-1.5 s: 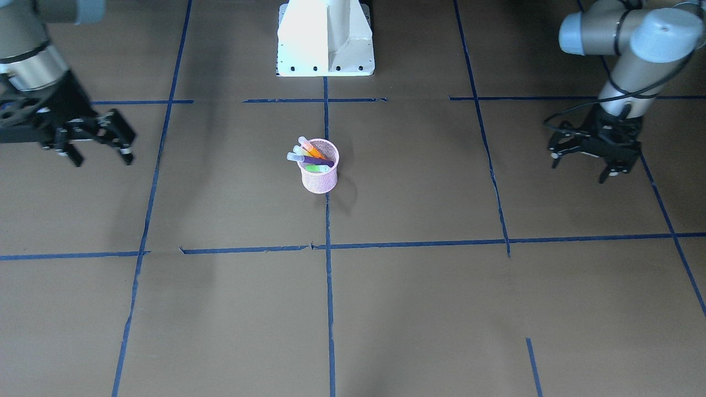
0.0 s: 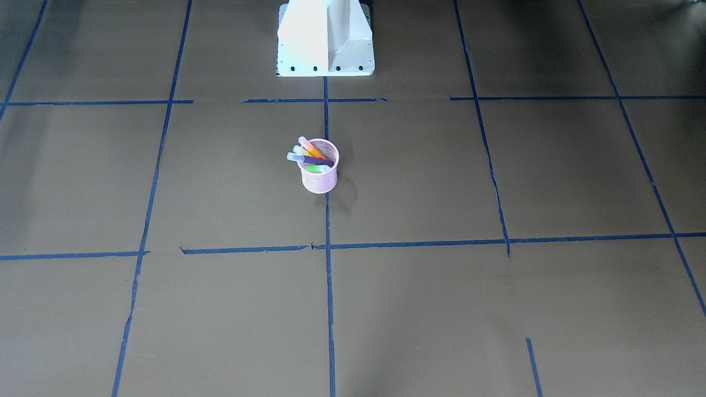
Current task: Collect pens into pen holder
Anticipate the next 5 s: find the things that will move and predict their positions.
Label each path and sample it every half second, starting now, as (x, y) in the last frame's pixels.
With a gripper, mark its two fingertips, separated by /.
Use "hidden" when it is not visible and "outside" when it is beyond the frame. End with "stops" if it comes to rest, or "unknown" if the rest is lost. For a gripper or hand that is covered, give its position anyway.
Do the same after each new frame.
robot's left gripper: outside outside/(705, 90) outside outside outside outside outside stops

